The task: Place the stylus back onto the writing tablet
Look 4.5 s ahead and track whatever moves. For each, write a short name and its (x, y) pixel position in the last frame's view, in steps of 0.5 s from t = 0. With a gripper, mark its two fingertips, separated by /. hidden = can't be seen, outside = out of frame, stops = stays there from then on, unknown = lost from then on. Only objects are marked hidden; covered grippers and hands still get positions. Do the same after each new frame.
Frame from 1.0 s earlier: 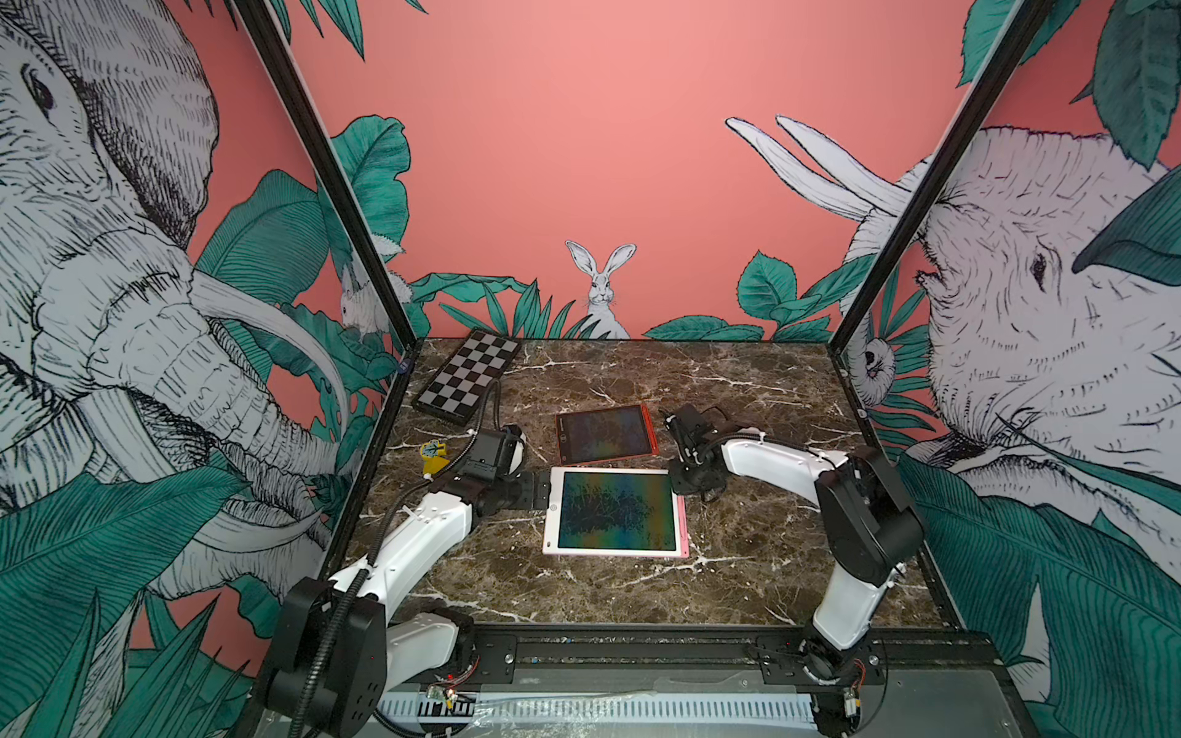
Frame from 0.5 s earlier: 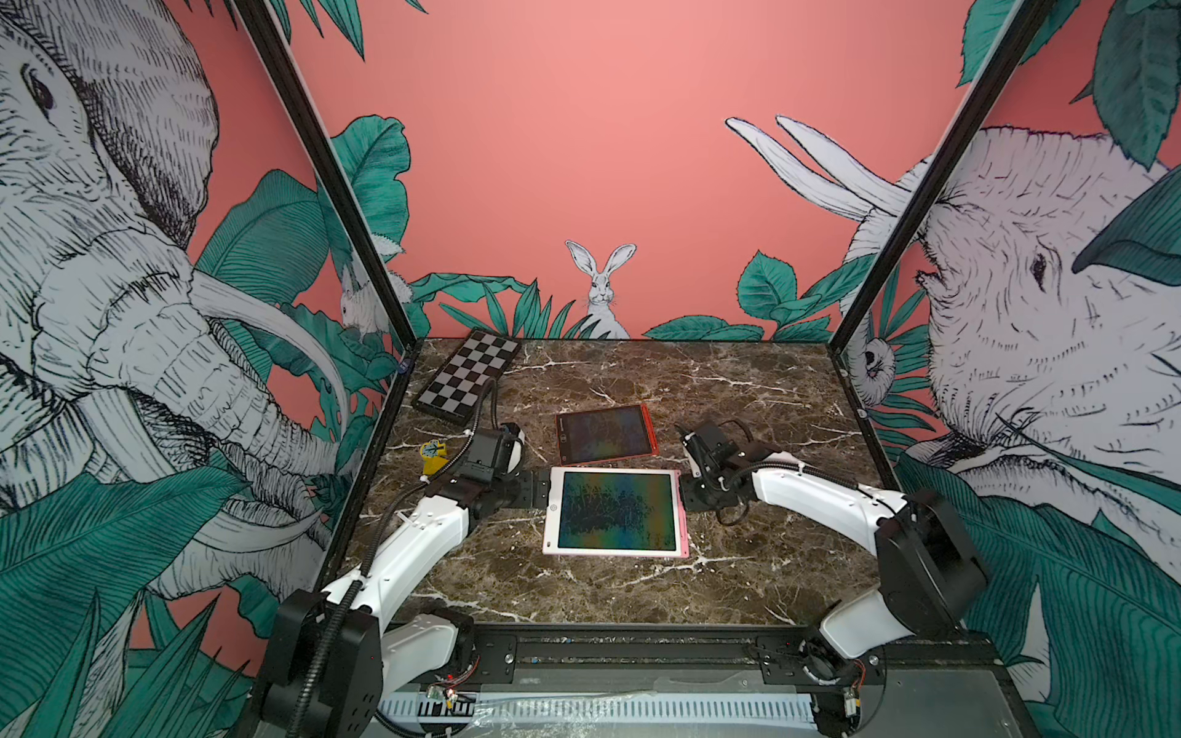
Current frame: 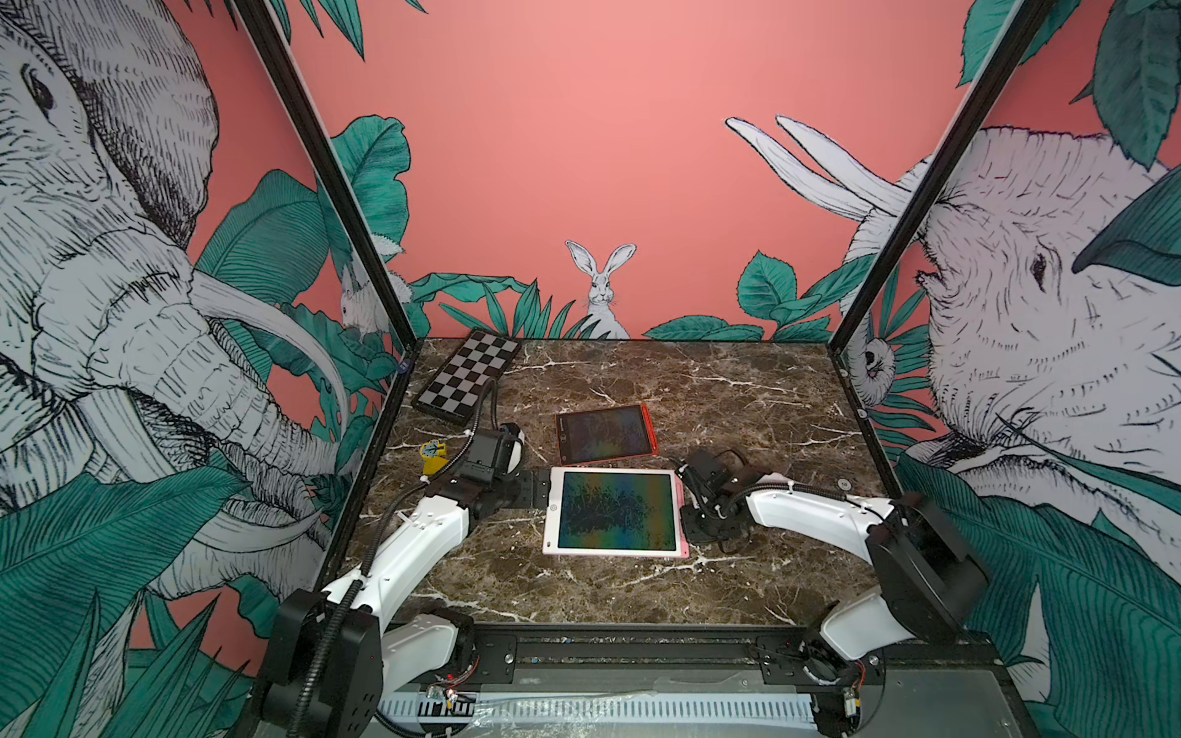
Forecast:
left gripper: (550, 478)/(546, 506) (550, 478)/(546, 506) (548, 472)/(544, 500) (541, 454)/(537, 485) (485, 446)/(501, 480) (480, 452)/(497, 472) (486, 449)/(499, 466) (500, 446)/(508, 467) stops
right gripper: (688, 535)/(685, 524) (681, 533)/(677, 522) (684, 521)/(680, 508) (699, 491)/(694, 470) (749, 500)/(747, 475) (772, 496)/(768, 475) (776, 479)/(772, 458) (781, 478)/(779, 456) (765, 475)/(763, 453) (757, 474)/(755, 452)

